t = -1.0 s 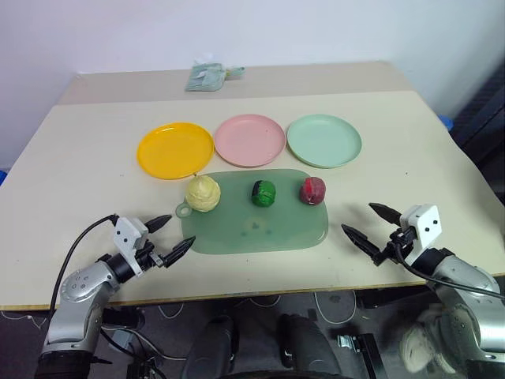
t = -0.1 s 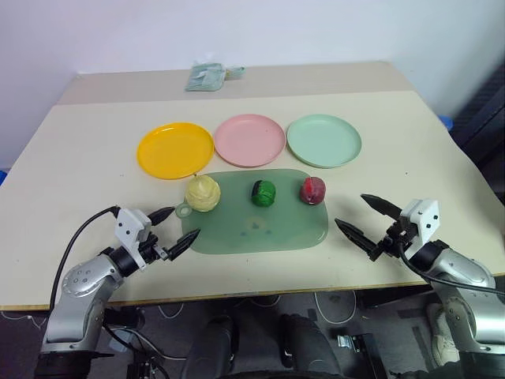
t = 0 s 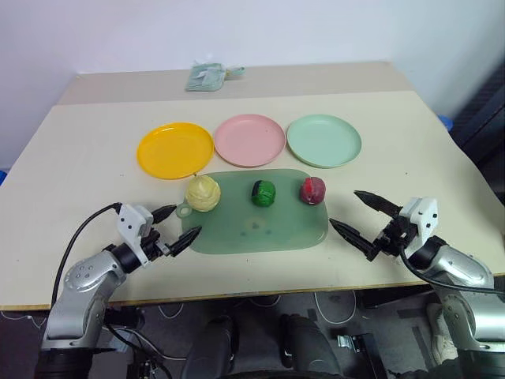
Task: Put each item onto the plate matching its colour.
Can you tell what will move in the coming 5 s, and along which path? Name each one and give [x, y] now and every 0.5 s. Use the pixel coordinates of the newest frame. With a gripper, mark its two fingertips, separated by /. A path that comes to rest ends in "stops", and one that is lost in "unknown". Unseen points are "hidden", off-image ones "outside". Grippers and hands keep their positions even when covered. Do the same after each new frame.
pale yellow pear: [203, 193] [205, 191] [208, 190] [193, 170] [176, 146] [176, 141] [182, 142] [189, 143] [195, 141] [193, 142] [189, 143]
green round fruit: [264, 193] [264, 193] [264, 193] [264, 193] [264, 193] [263, 193] [261, 193] [259, 193] [264, 193] [264, 185] [268, 149]
left gripper: [177, 205]/[202, 226] [181, 192]/[209, 210] [186, 179]/[215, 193] [176, 158]/[201, 171] [166, 134]/[185, 147] [173, 139]/[193, 153] [196, 162]/[214, 181] [219, 186]/[236, 210] [195, 206]/[207, 238] [204, 200]/[219, 233] [206, 195]/[224, 227]
right gripper: [353, 191]/[329, 219] [339, 187]/[318, 220] [325, 183]/[308, 222] [327, 179]/[308, 217] [330, 176]/[309, 214] [326, 177]/[305, 212] [320, 176]/[298, 209] [313, 175]/[291, 207] [275, 175]/[257, 205] [273, 178]/[260, 197] [277, 149]/[263, 159]

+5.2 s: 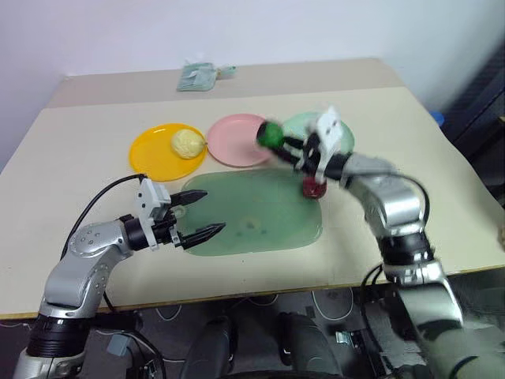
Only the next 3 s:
green round fruit: [270, 135] [321, 130] [322, 148] stops
dark red fruit: [314, 186] [313, 186] [314, 186] [312, 186] [311, 161] [282, 143] [250, 136]
left gripper: [208, 193]/[226, 224] [206, 186]/[227, 215] [201, 189]/[222, 216] [204, 186]/[223, 214] [200, 190]/[221, 218] [190, 192]/[214, 218] [179, 187]/[208, 211]
right gripper: [279, 137]/[264, 144] [329, 119]/[314, 132] [333, 126]/[308, 140] [324, 182]/[304, 192] [321, 160]/[299, 168] [290, 139]/[269, 150] [268, 129]/[248, 142]

